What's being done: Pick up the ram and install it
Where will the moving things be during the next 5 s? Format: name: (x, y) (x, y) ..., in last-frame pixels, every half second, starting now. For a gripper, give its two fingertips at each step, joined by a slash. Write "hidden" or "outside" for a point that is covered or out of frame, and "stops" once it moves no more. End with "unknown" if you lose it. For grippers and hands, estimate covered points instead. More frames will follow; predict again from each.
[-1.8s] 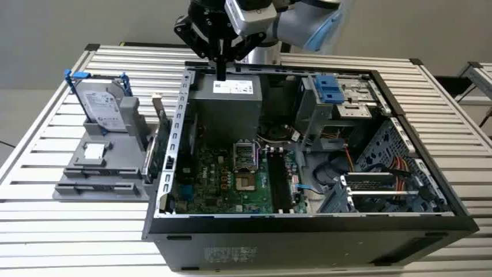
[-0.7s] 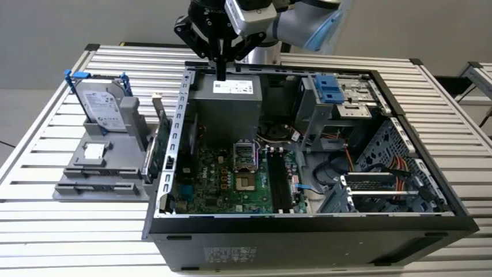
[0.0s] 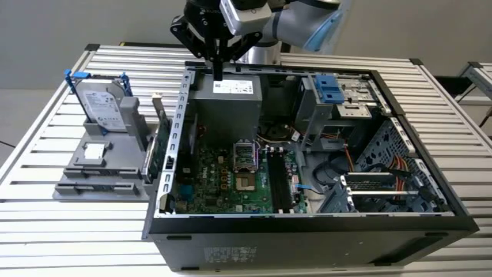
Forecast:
gripper: (219, 77)/(219, 77) (217, 77)/(217, 77) (212, 77)/(212, 77) (208, 77)/(208, 77) (204, 77)/(204, 77) (200, 77)/(200, 77) (197, 77)/(197, 77) (195, 77)/(195, 77) (193, 77)/(193, 77) (190, 76)/(190, 76) (187, 76)/(187, 76)

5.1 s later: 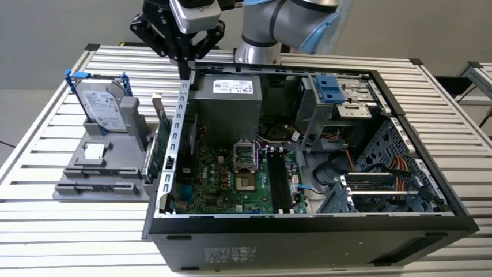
gripper: (186, 76)/(186, 76) (183, 76)/(183, 76) (181, 76)/(181, 76) (178, 76)/(178, 76) (175, 76)/(175, 76) (172, 76)/(172, 76) (170, 76)/(170, 76) (167, 76)/(167, 76) (166, 76)/(166, 76) (163, 76)/(163, 76) (159, 76)/(159, 76)

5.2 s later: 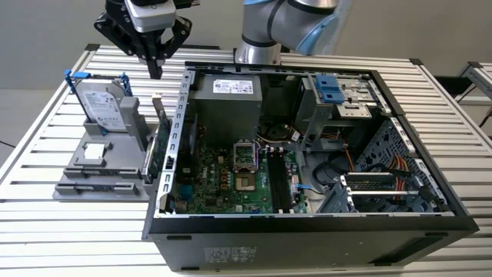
gripper: (157, 76)/(157, 76) (153, 75)/(153, 75) (149, 75)/(149, 75) (144, 75)/(144, 75) (142, 75)/(142, 75) (139, 75)/(139, 75) (135, 75)/(135, 75) (132, 75)/(132, 75) (129, 75)/(129, 75) (127, 75)/(127, 75) (124, 75)/(124, 75)

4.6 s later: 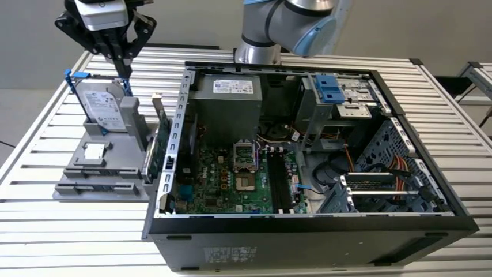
gripper: (126, 75)/(126, 75) (123, 75)/(123, 75) (121, 75)/(121, 75) (116, 74)/(116, 74) (111, 74)/(111, 74) (106, 74)/(106, 74) (100, 74)/(100, 74) (95, 74)/(95, 74) (91, 74)/(91, 74) (87, 74)/(87, 74) (85, 74)/(85, 74)

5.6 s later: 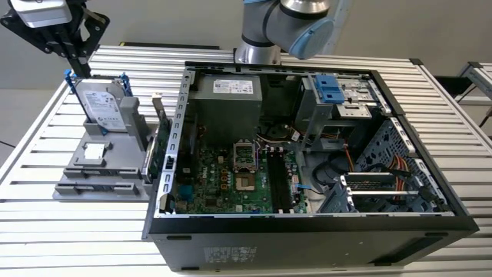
gripper: (85, 74)/(85, 74) (84, 75)/(84, 75) (83, 77)/(83, 77) (82, 79)/(82, 79) (81, 81)/(81, 81) (80, 83)/(80, 83) (79, 85)/(79, 85) (78, 87)/(78, 87) (76, 90)/(76, 90) (75, 92)/(75, 92) (73, 95)/(73, 95)

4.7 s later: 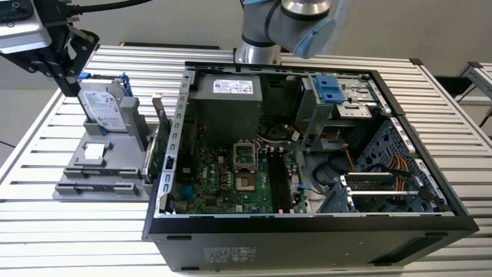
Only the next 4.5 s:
gripper: (74, 93)/(74, 93) (73, 96)/(73, 96) (71, 100)/(71, 100) (69, 103)/(69, 103) (67, 106)/(67, 106) stops

